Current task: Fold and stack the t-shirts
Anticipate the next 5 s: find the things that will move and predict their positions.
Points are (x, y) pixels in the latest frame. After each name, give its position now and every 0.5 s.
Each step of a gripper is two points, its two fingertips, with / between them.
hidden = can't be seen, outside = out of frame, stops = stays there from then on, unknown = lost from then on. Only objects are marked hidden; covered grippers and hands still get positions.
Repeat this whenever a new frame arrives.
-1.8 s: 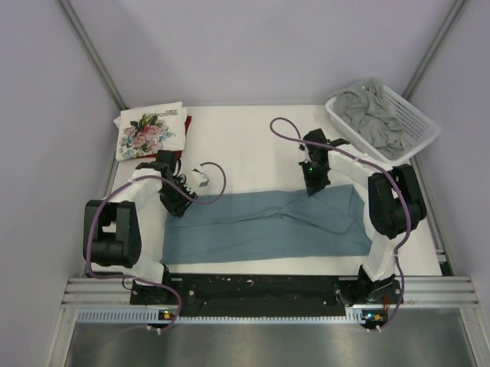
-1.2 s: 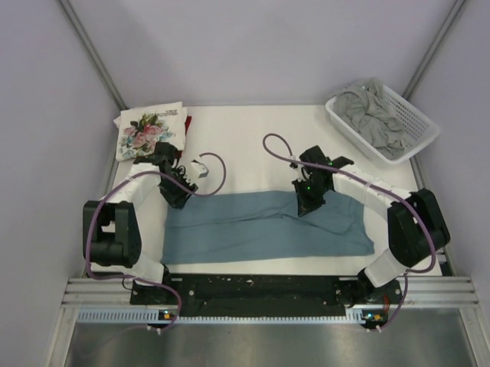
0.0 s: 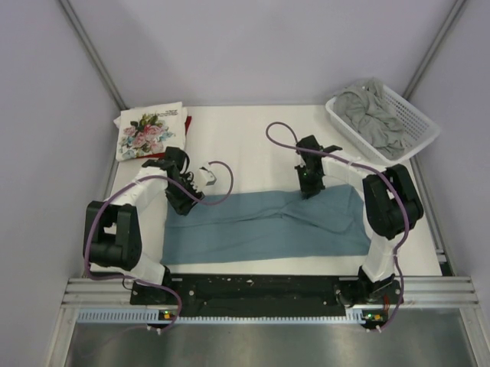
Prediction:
robot's left gripper: (181, 204)/(187, 214) (181, 204)/(187, 214) (184, 200)/(190, 210) (195, 198)/(200, 209) (261, 211)/(261, 223) (282, 228)/(284, 240) (285, 237)/(285, 237) (289, 218)/(289, 218) (289, 204)/(289, 204) (284, 195)/(287, 206) (295, 205)/(296, 208)
robot's right gripper: (304, 197)/(306, 197) (305, 198)/(305, 198) (293, 215)/(294, 215) (274, 236)/(283, 234) (323, 207)/(334, 210) (325, 218)/(332, 219) (331, 220)/(331, 220) (341, 215)/(341, 215) (345, 209)/(346, 210) (350, 205)/(358, 209) (337, 213)/(337, 213)

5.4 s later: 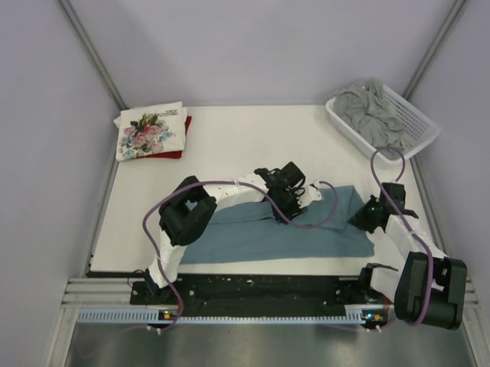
blue t-shirt: (268, 225) (268, 225) (266, 223) (255, 212) (244, 206) (242, 206) (242, 203) (246, 197) stops
robot's left gripper: (286, 217)/(288, 223) (276, 201)/(277, 206) (185, 208)/(185, 208) (169, 218)/(170, 219) (164, 229)/(169, 234) (153, 210)/(160, 214) (157, 220)/(164, 225) (180, 228)/(182, 237) (186, 238)/(188, 246) (193, 213)/(197, 222) (187, 221)/(192, 233)
robot's right gripper: (350, 221)/(351, 221) (358, 199)/(363, 203) (349, 202)/(353, 205) (329, 173)/(330, 173) (310, 141)/(317, 142) (333, 174)/(345, 175) (328, 161)/(330, 161) (310, 130)/(313, 130) (307, 128)/(318, 128) (249, 195)/(253, 180) (236, 273)/(231, 253)

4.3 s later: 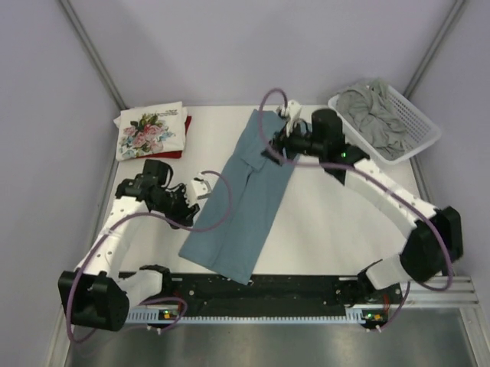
blue t-shirt: (247, 196) (247, 195) (248, 195) (248, 195) (253, 194) (261, 192) (262, 184) (263, 172) (262, 166) stops
robot's left gripper: (189, 216)/(193, 225) (190, 219)/(195, 230) (186, 228)/(192, 239) (200, 229)/(202, 243) (207, 242)/(203, 258) (212, 254)/(205, 269) (216, 245)/(216, 245) (224, 182)/(224, 182) (229, 165)/(229, 165) (230, 164)/(230, 166) (219, 136)/(223, 143)
robot's right gripper: (262, 152)/(270, 142) (238, 257)/(234, 237) (236, 288)/(228, 272) (248, 283)/(241, 273) (259, 273)/(259, 272) (276, 273)/(275, 273) (274, 254)/(274, 253) (279, 195)/(279, 194) (286, 175)/(286, 175) (286, 175)/(287, 173) (289, 159)/(296, 150)

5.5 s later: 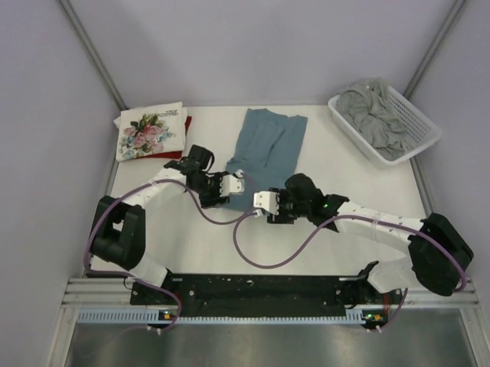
blue t-shirt: (263, 164) (263, 165) (262, 167) (255, 194) (250, 203) (254, 194) (258, 185) (259, 181) (257, 181) (256, 183) (256, 186)
robot's left gripper: (221, 193)/(221, 206) (220, 201)/(220, 212) (219, 210)/(219, 210) (201, 227)/(201, 227) (203, 197)/(203, 197) (232, 155)/(232, 155) (237, 153)/(237, 153) (220, 132)/(226, 138) (231, 165)/(231, 165) (224, 194)/(224, 194) (220, 192)/(221, 193)
robot's right gripper: (274, 213)/(275, 199) (279, 223)/(279, 217) (280, 222)/(280, 222) (274, 243)/(274, 242) (281, 206)/(282, 205) (298, 180)/(298, 180) (298, 167)/(299, 167) (297, 145)/(303, 142) (275, 181)/(276, 180) (278, 211)/(279, 211) (279, 206)/(281, 205)

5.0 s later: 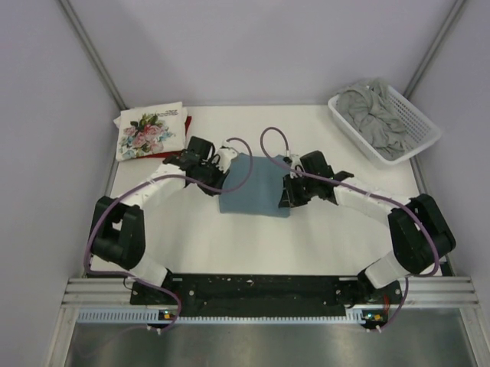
blue t-shirt: (256, 186) (256, 186) (256, 187) (257, 187) (256, 187) (232, 170) (205, 146) (183, 128) (169, 123) (161, 119) (159, 125)
robot's left gripper: (220, 192)/(221, 192) (218, 209)/(219, 210) (205, 177)/(214, 183) (216, 183)/(231, 184) (236, 185)/(236, 185) (208, 167)/(208, 167) (186, 133)/(186, 133) (167, 112)/(167, 112) (145, 107)/(145, 107) (133, 103)/(133, 103) (126, 119)/(126, 119)
robot's right gripper: (279, 206)/(281, 205) (282, 215)/(284, 215) (284, 197)/(296, 196) (289, 191)/(306, 190) (293, 188)/(312, 186) (297, 187)/(318, 184) (301, 189)/(326, 185) (304, 190)/(329, 185) (307, 190)/(332, 185) stops

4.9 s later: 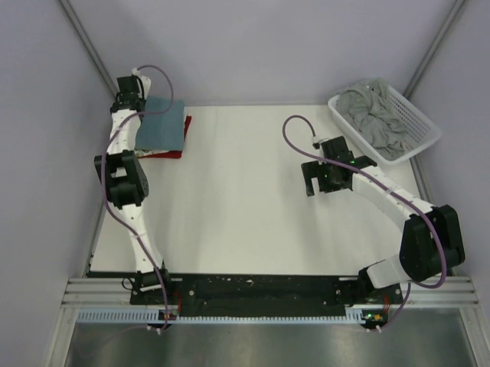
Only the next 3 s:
robot's left gripper: (127, 117)/(127, 117) (100, 109)/(123, 116) (156, 119)/(166, 125) (192, 171)/(205, 182) (181, 188)/(203, 198) (174, 176)/(198, 182) (171, 177)/(196, 182)
robot's right gripper: (309, 192)/(334, 187) (309, 193)/(334, 187) (308, 193)/(333, 187) (322, 189)/(348, 187) (346, 189)/(373, 194) (352, 178)/(380, 183) (349, 179)/(376, 183)

